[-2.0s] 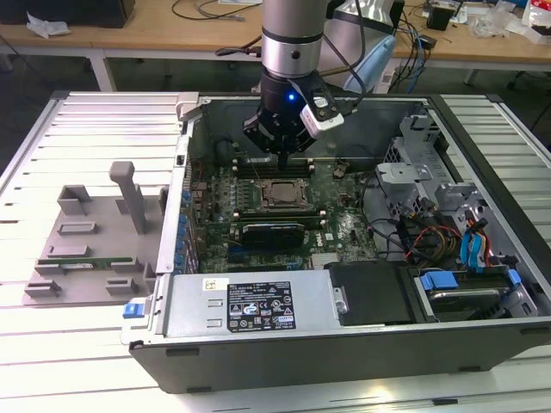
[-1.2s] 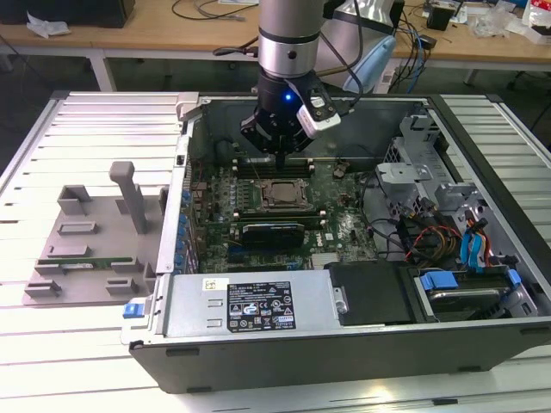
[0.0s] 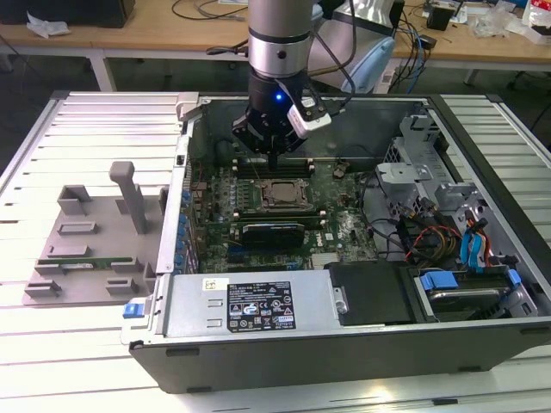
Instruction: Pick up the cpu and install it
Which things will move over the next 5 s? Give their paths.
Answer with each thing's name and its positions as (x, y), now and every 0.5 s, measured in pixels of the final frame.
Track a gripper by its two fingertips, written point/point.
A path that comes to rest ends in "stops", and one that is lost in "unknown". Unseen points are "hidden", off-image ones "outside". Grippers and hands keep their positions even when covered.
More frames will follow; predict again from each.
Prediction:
thin metal CPU socket lever: (255, 170) (255, 170) (255, 170) (255, 170) (255, 170) (255, 170) (258, 171) (264, 171) (270, 172) (276, 173) (278, 173)
gripper: (271, 169)/(271, 169) (265, 169)/(265, 169) (260, 169)/(259, 169) (247, 168)/(247, 168) (241, 163)/(241, 163) (241, 158)/(241, 158) (242, 158)/(242, 158) (263, 158)/(262, 158) (265, 158)/(265, 158) (267, 158)/(267, 158) (270, 158)/(270, 158)

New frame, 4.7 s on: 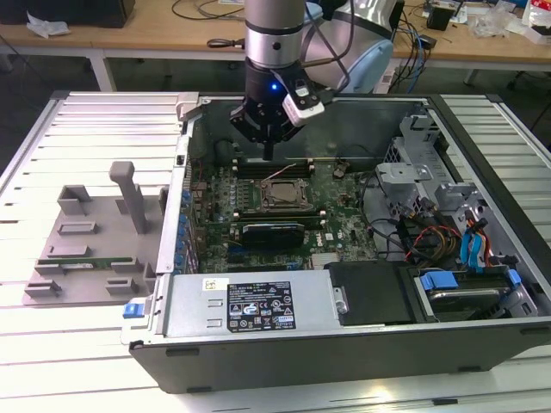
gripper: (268, 158)/(268, 158) (271, 158)/(271, 158) (272, 158)/(272, 158) (273, 158)/(272, 158) (273, 160)/(273, 160) (274, 161)/(273, 161) (274, 162)/(274, 163) (274, 166)/(274, 166) stops

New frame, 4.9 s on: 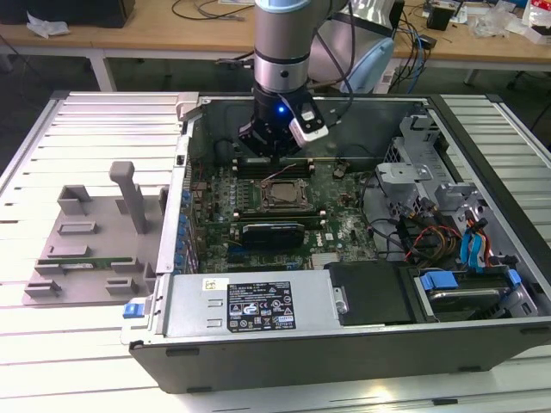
gripper: (274, 170)/(274, 170) (275, 171)/(275, 171) (277, 173)/(277, 173) (279, 175)/(279, 175) (283, 176)/(282, 176) (287, 178)/(287, 178) (290, 179)/(290, 179) (293, 179)/(293, 179) (294, 176)/(293, 176) (294, 181)/(294, 181) (296, 189)/(296, 189)

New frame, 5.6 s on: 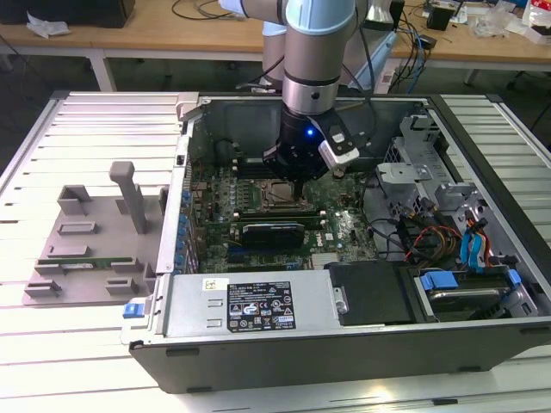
gripper: (297, 194)/(296, 194) (297, 193)/(297, 193) (298, 186)/(298, 186) (299, 182)/(299, 182) (299, 181)/(299, 181) (299, 180)/(299, 180) (298, 181)/(298, 181) (297, 183)/(297, 183) (293, 185)/(292, 185) (289, 188)/(289, 188) (290, 195)/(289, 195)

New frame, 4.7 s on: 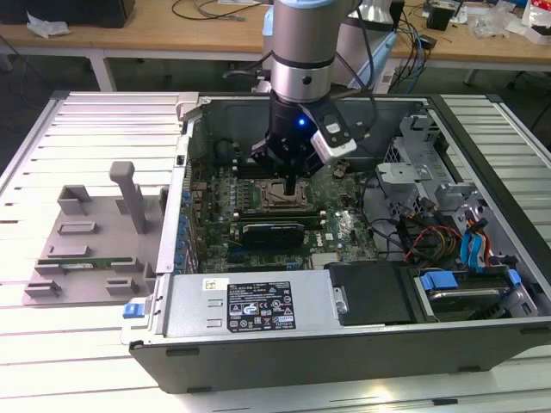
gripper: (289, 191)/(289, 191) (290, 196)/(289, 196) (288, 199)/(288, 199) (284, 199)/(283, 199) (279, 198)/(279, 198) (277, 200)/(277, 200) (276, 202)/(275, 202) (271, 203)/(271, 203) (265, 207)/(265, 207) (261, 209)/(261, 209) (258, 208)/(257, 208)

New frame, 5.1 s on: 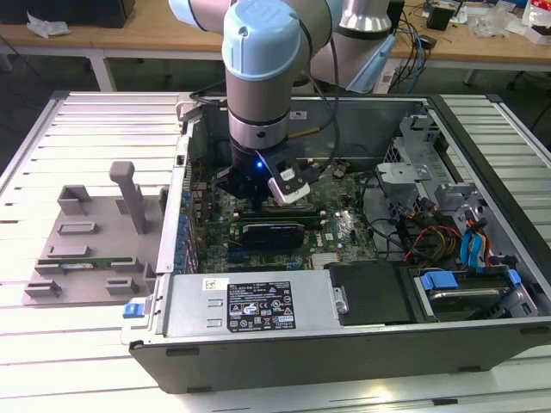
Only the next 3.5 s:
gripper: (257, 207)/(257, 207) (257, 207)/(257, 207) (258, 204)/(258, 204) (271, 204)/(271, 204) (283, 205)/(283, 205) (293, 206)/(293, 206) (299, 204)/(299, 204) (301, 195)/(300, 195)

